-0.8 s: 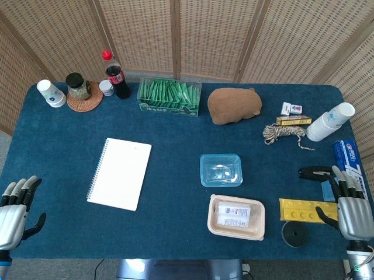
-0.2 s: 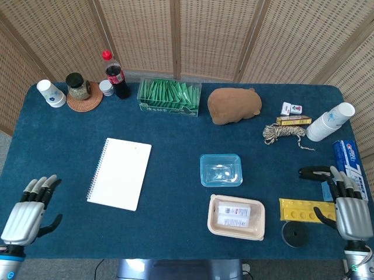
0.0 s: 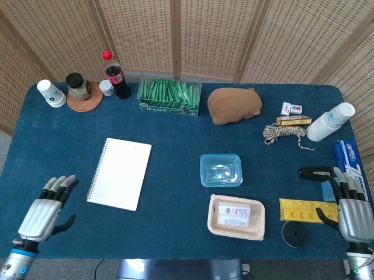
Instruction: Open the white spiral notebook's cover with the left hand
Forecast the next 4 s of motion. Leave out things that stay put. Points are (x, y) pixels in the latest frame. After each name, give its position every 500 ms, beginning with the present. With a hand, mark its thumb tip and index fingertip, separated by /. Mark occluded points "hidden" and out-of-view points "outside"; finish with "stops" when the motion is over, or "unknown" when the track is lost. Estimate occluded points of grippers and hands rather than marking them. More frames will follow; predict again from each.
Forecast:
white spiral notebook: (119, 174) (119, 174) (119, 174) (119, 173) (119, 172) (117, 167) (116, 163) (105, 160) (95, 160)
left robot hand: (75, 215)/(78, 181) (109, 220)/(121, 190) (121, 214)/(133, 186) (125, 211)/(136, 183) (128, 208)/(137, 179) (125, 201)/(130, 171) (118, 195)/(117, 164) (75, 187)/(57, 159) (36, 196)/(10, 169)
right robot hand: (317, 209)/(327, 176) (324, 211)/(334, 178) (327, 211)/(339, 178) (330, 211)/(342, 178) (333, 211)/(345, 178) (333, 210)/(345, 178) (333, 210)/(346, 177) (330, 210)/(342, 177) (321, 208)/(330, 175)

